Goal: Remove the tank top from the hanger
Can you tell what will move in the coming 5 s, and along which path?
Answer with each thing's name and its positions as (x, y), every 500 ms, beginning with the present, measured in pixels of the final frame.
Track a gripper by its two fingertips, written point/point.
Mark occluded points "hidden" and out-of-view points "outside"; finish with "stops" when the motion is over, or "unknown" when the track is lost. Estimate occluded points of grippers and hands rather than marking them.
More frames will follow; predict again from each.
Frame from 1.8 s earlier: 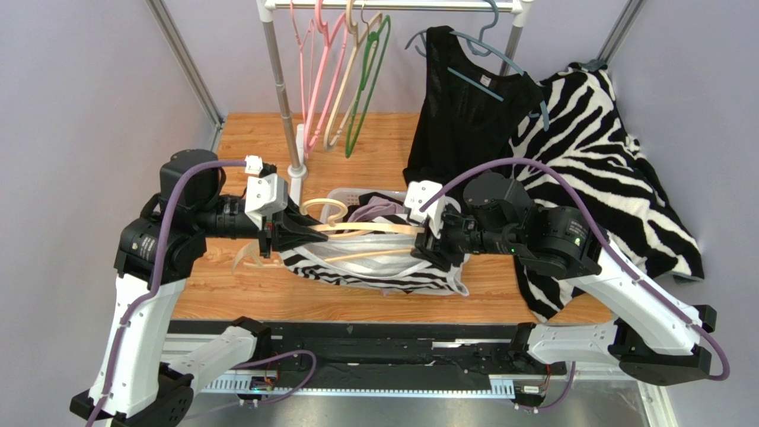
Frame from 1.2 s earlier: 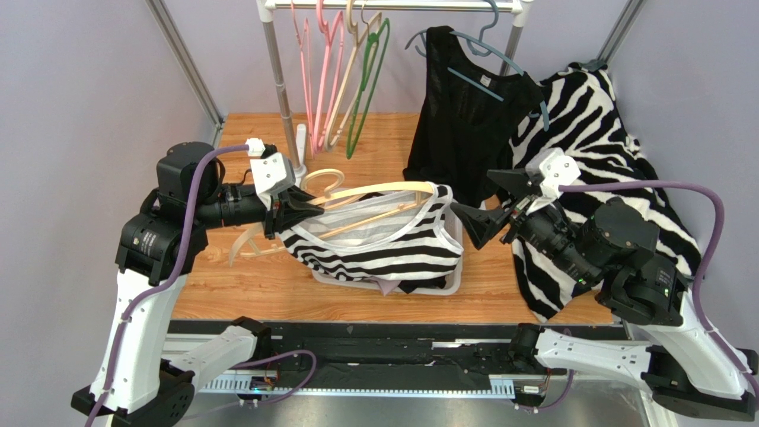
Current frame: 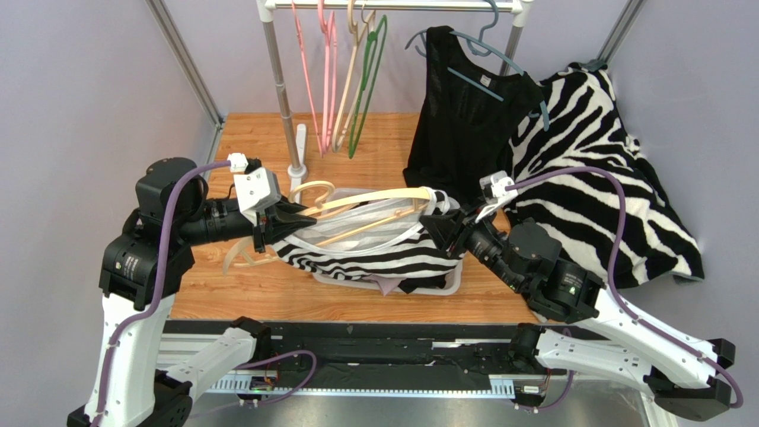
cream hanger: (328, 222) (333, 221) (335, 221) (344, 215) (360, 192) (362, 228) (364, 244) (367, 246) (400, 246) (414, 242) (420, 233)
black-and-white striped tank top: (376, 241) (378, 236) (386, 235) (386, 237) (372, 238) (375, 251) (374, 257) (374, 259) (375, 263) (376, 261) (379, 253)
robot's left gripper: (315, 214)/(316, 219) (314, 214)/(315, 219) (312, 220)/(314, 225) (317, 215)/(318, 220) (334, 186)/(335, 190) (343, 221)/(343, 226) (344, 236)/(344, 241) (347, 237)/(346, 242) (352, 195)/(351, 238) (324, 175)/(336, 222) (320, 211)/(334, 248)
robot's right gripper: (421, 218)/(429, 214) (446, 204)/(446, 204) (462, 186)/(462, 186) (445, 205)/(445, 205) (462, 228)/(483, 210) (459, 222)/(475, 195) (435, 245)/(438, 217) (422, 254)/(423, 241) (434, 248)/(436, 241) (454, 247)/(458, 240) (458, 247)/(462, 242)

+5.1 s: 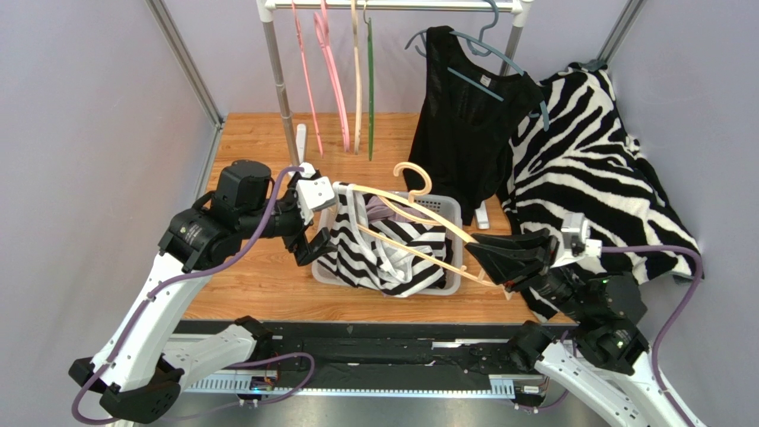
cream hanger: (421, 230) (432, 222) (449, 226) (506, 222) (487, 204) (503, 176) (486, 125) (452, 86) (429, 63) (414, 68) (403, 74)
robot's left gripper: (322, 211)/(336, 248) (361, 196)/(361, 196) (345, 183)/(345, 183) (364, 194)/(364, 194) (366, 181)/(366, 181) (364, 225)/(364, 225) (360, 236)/(362, 239) (346, 220)/(355, 246) (322, 199)/(336, 234) (319, 223)/(329, 261) (319, 221)/(329, 258)
robot's right gripper: (465, 243)/(468, 237) (469, 238)/(472, 232) (495, 247)/(499, 240) (575, 260)/(579, 252) (539, 223)/(545, 217) (552, 197)/(559, 193) (503, 130)/(512, 128) (464, 80)/(473, 78) (441, 54)/(448, 53) (428, 61)/(435, 60) (433, 76)/(456, 73)

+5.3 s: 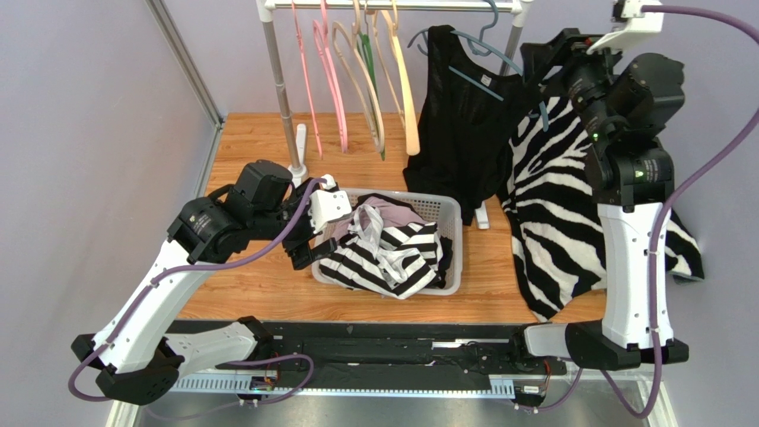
blue hanger: (480, 66) (480, 66) (478, 68) (477, 68) (485, 50) (504, 69) (543, 57) (529, 59) (444, 110) (409, 193) (396, 233)
black tank top: (465, 125) (465, 125) (463, 125) (457, 125) (459, 120) (479, 124) (501, 126) (473, 133) (429, 177) (413, 220) (399, 233)
robot's left gripper: (318, 218)/(329, 256) (318, 218)/(329, 256) (316, 217)/(327, 255) (316, 217)/(328, 255) (314, 216)/(326, 254) (312, 214)/(325, 252) (308, 214)/(321, 253) (307, 216)/(320, 254) (281, 211)/(300, 253) (259, 202)/(282, 255) (315, 218)/(314, 272)
robot's right gripper: (522, 46)/(553, 46) (497, 76)/(530, 73) (491, 94)/(517, 89) (491, 93)/(495, 93) (503, 73)/(507, 72) (518, 129)/(522, 128) (584, 113)/(590, 109) (570, 88)/(574, 83) (491, 151)/(494, 148) (469, 224)/(470, 219) (459, 251)/(460, 246)

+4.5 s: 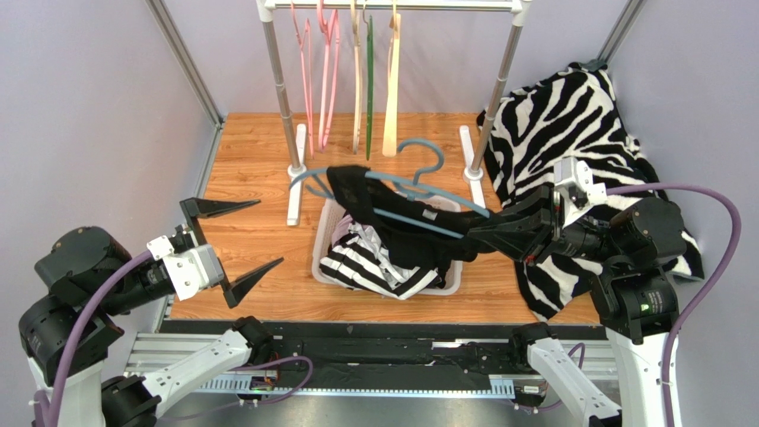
blue hanger: (407, 200) (395, 236) (387, 245) (383, 237) (378, 217) (368, 186) (368, 185) (368, 185) (364, 189) (353, 202) (360, 206)
black tank top: (412, 223) (397, 234) (394, 238) (393, 234) (401, 231) (401, 216) (402, 215) (402, 215) (405, 215) (403, 218) (397, 231)
robot's left gripper: (264, 203)/(285, 256) (317, 217)/(316, 271) (338, 208)/(336, 254) (346, 237)/(345, 243) (341, 220)/(341, 225) (337, 196)/(338, 201) (337, 195)/(338, 199) (336, 194)/(338, 198) (334, 198)/(335, 202) (309, 211)/(310, 215) (318, 210)/(319, 214)
robot's right gripper: (468, 227)/(469, 223) (459, 252)/(459, 247) (450, 259)/(449, 254) (446, 247)/(446, 241) (444, 232)/(452, 203) (469, 203)/(504, 173) (440, 196)/(467, 177) (444, 194)/(444, 194) (464, 182)/(464, 182) (474, 176)/(474, 176) (458, 206)/(490, 185)

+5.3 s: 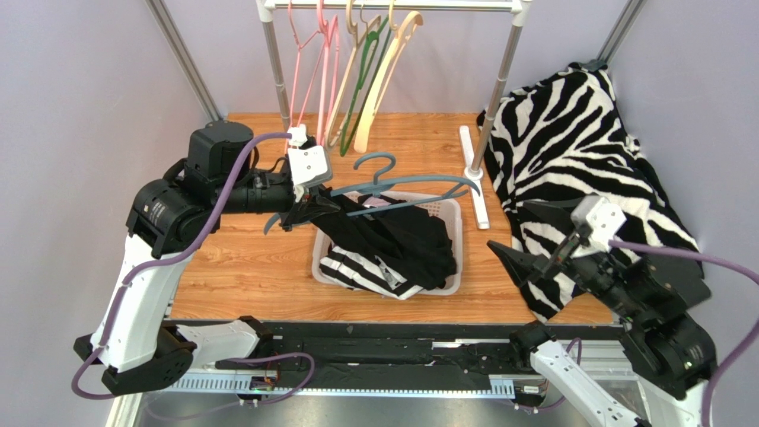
blue hanger: (374, 196) (379, 223) (386, 225) (390, 228) (397, 222) (415, 223) (427, 227) (431, 224) (439, 221) (445, 223) (459, 234)
robot's left gripper: (337, 204)/(338, 208) (341, 222)/(341, 227) (347, 223)/(347, 228) (347, 223)/(346, 228) (320, 164)/(331, 195) (312, 166)/(328, 197) (271, 142)/(303, 191) (312, 184)/(338, 216) (335, 194)/(349, 210) (342, 204)/(342, 204) (318, 183)/(318, 183)
robot's right gripper: (488, 239)/(522, 201) (469, 227)/(497, 184) (462, 245)/(472, 214) (460, 236)/(461, 233) (474, 238)/(475, 235) (495, 248)/(496, 245) (494, 251)/(495, 249) (504, 253)/(506, 250) (510, 252)/(512, 250) (516, 251)/(518, 248) (535, 271)/(537, 268)

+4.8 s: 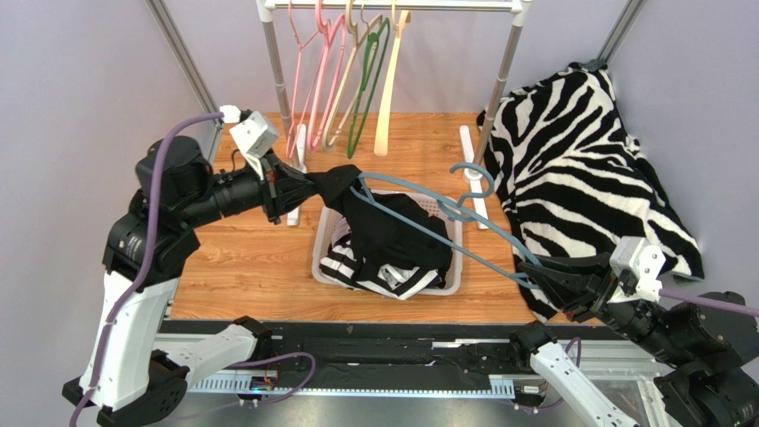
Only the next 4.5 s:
blue hanger: (448, 225) (473, 258) (494, 207) (508, 137) (495, 103) (475, 74) (464, 63) (454, 65) stops
black tank top: (387, 227) (384, 230) (391, 230) (397, 232) (395, 240) stops
robot's left gripper: (324, 185)/(324, 185) (323, 177)/(323, 177) (359, 187)/(359, 187) (368, 202)/(368, 202) (349, 240)/(356, 258) (340, 238)/(352, 269) (326, 207)/(343, 244) (297, 208)/(314, 250) (276, 195)/(300, 235) (263, 176)/(294, 210)
robot's right gripper: (522, 260)/(524, 257) (563, 309)/(565, 306) (584, 247)/(588, 245) (550, 184)/(553, 183) (530, 138)/(533, 137) (509, 106)/(512, 105) (488, 87)/(491, 86) (479, 100)/(482, 100) (457, 136)/(498, 130) (492, 183)/(533, 182)

